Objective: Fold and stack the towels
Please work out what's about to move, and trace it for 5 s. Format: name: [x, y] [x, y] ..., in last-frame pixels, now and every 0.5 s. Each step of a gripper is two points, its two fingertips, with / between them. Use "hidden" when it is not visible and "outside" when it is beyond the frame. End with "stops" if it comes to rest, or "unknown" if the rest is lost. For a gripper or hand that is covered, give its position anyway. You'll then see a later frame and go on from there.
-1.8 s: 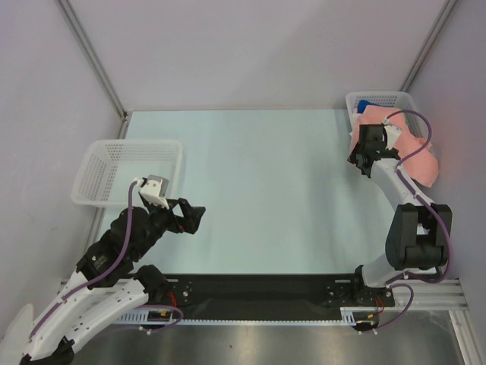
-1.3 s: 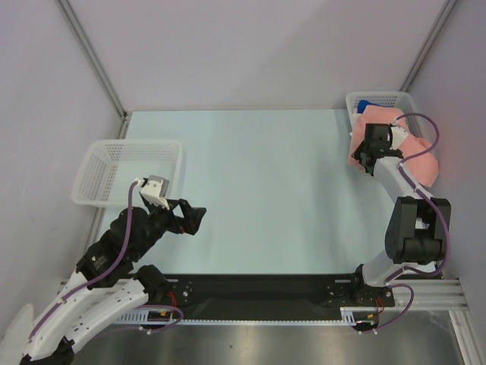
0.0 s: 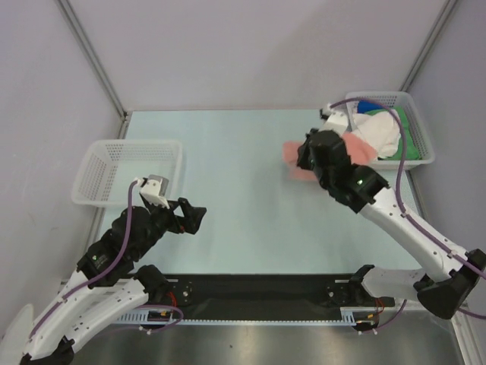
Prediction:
pink towel: [327, 154] [295, 187] [283, 200] [283, 200] [278, 200] [264, 201] [266, 172] [269, 145] [265, 142] [262, 144] [261, 141]
robot's left gripper: [180, 202]/[205, 207] [202, 221]/[223, 221] [219, 236]/[237, 237] [233, 231]/[242, 231] [233, 225]/[233, 225] [219, 178]/[219, 178] [207, 116]/[207, 116] [221, 67]/[221, 67] [235, 53]/[235, 53] [234, 66]/[234, 66] [233, 64]/[233, 64]
robot's right gripper: [299, 149]/[299, 149] [269, 200]/[280, 200] [299, 221]/[304, 221] [285, 239]/[297, 240] [288, 227]/[288, 227] [291, 176]/[291, 176] [312, 110]/[312, 110] [324, 52]/[324, 52] [303, 49]/[303, 49] [294, 64]/[294, 64] [294, 58]/[294, 58]

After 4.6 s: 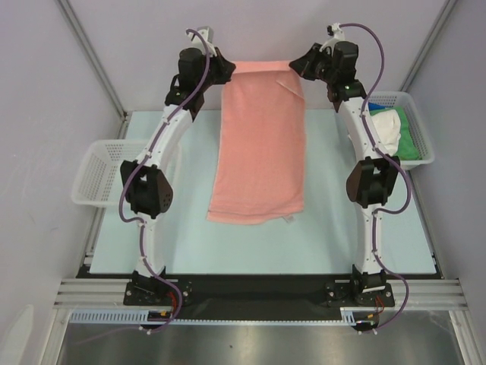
pink towel: [261, 144] [261, 141] [259, 137] [259, 140] [257, 156] [257, 167] [257, 171] stops
robot's left gripper: [233, 66]/[233, 66] [233, 64]/[233, 64] [226, 58]/[226, 58] [224, 53]/[224, 53] [228, 99]/[228, 99] [227, 123]/[227, 123] [221, 158]/[222, 157] [201, 188]/[220, 181] [198, 215]/[216, 207] [202, 211]/[216, 205] [210, 211]/[210, 211]
robot's right gripper: [293, 64]/[293, 64] [293, 57]/[293, 57] [288, 49]/[288, 49] [287, 48]/[287, 48] [282, 89]/[282, 89] [286, 122]/[286, 122] [294, 150]/[297, 151] [305, 192]/[317, 196] [290, 192]/[304, 195] [287, 196]/[300, 199] [289, 205]/[290, 205]

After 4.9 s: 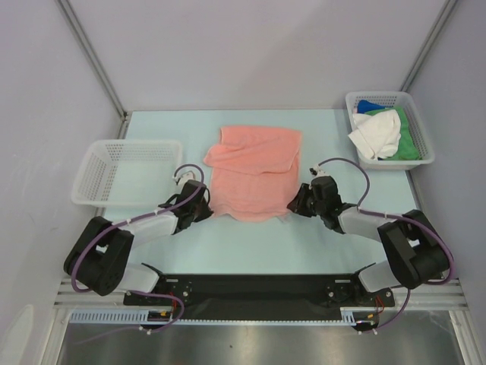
pink towel: [255, 172] [257, 173] [259, 173] [259, 173] [259, 175] [264, 182] [265, 185] [263, 189] stops
robot's left gripper: [209, 211]/[210, 211] [209, 217]/[209, 217] [207, 218]/[215, 216] [208, 216]/[221, 213] [213, 215]/[215, 215] [208, 224]/[216, 223] [211, 224]/[219, 223] [212, 229]/[212, 229] [201, 229]/[216, 228] [197, 190]/[210, 187] [205, 183]/[218, 180]
robot's right gripper: [288, 206]/[291, 206] [302, 180]/[305, 181] [304, 206]/[320, 210] [306, 207]/[319, 210] [309, 212]/[311, 213] [311, 235]/[312, 235] [312, 241]/[313, 241] [314, 243]/[315, 243] [309, 235]/[317, 236] [299, 187]/[304, 188] [291, 180]/[298, 182]

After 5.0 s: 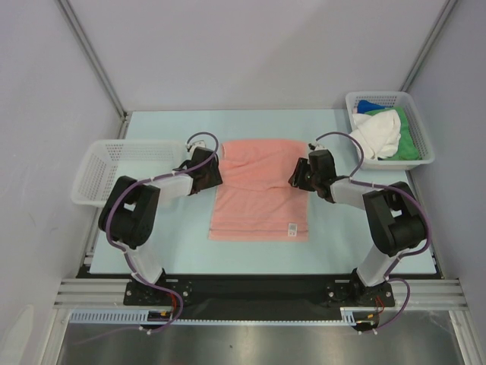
robot's left gripper: [205, 183]/[218, 179] [208, 178]/[219, 175] [206, 177]/[216, 174] [208, 178]/[213, 176] [216, 178]/[216, 178] [218, 185]/[218, 185] [219, 213]/[219, 213] stops
robot's right gripper: [290, 180]/[299, 182] [292, 181]/[297, 182] [293, 175]/[293, 175] [292, 160]/[292, 160] [302, 155]/[302, 155] [318, 180]/[318, 180] [311, 201]/[320, 203] [302, 219]/[310, 220] [299, 216]/[306, 217] [303, 215]/[304, 215] [307, 215]/[307, 215]

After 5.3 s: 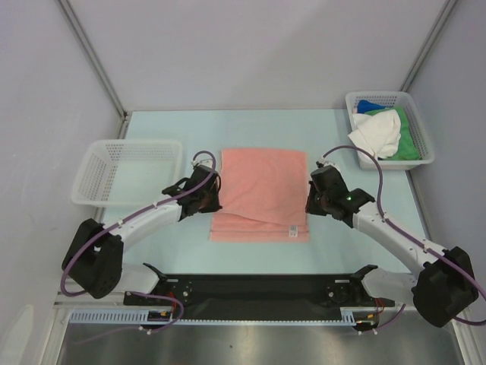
pink towel: [262, 195] [262, 195] [262, 195] [262, 195] [262, 196] [261, 198] [261, 194] [263, 170] [261, 157] [259, 161] [260, 180]
robot's left gripper: [218, 206]/[218, 206] [218, 207]/[218, 207] [218, 208]/[218, 208] [217, 209]/[217, 209] [217, 206]/[217, 206] [214, 205]/[214, 205] [217, 156]/[217, 156] [218, 97]/[218, 97] [215, 67]/[215, 67] [215, 73]/[215, 73] [212, 116]/[212, 116]
robot's right gripper: [307, 207]/[307, 207] [302, 218]/[307, 219] [300, 220]/[305, 221] [304, 216]/[304, 216] [307, 207]/[307, 207] [311, 210]/[311, 210] [311, 169]/[311, 169] [321, 102]/[321, 102] [315, 67]/[315, 67] [314, 81]/[314, 81] [317, 126]/[317, 126]

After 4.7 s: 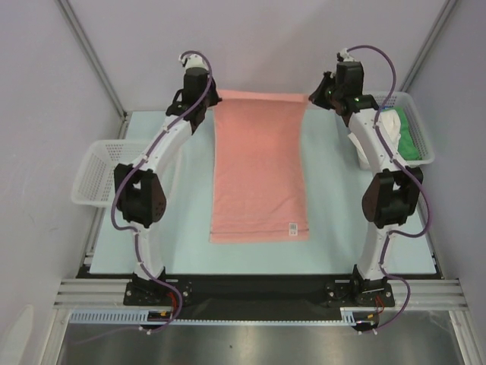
pink towel: [259, 167] [260, 187] [260, 196] [260, 197] [259, 198] stops
robot's left gripper: [214, 92]/[214, 92] [212, 129]/[212, 129] [211, 172]/[211, 172] [210, 197]/[210, 197] [210, 207]/[210, 207] [208, 208]/[208, 208] [211, 230]/[211, 230] [211, 235]/[212, 235] [200, 223]/[212, 221] [204, 166]/[216, 163] [208, 164]/[217, 162]
robot's right gripper: [313, 98]/[313, 98] [318, 136]/[318, 136] [314, 175]/[314, 175] [313, 202]/[313, 202] [313, 207]/[313, 207] [315, 208]/[315, 208] [311, 235]/[311, 235] [311, 240]/[311, 240] [312, 222]/[320, 225] [300, 160]/[309, 163] [300, 156]/[308, 160]

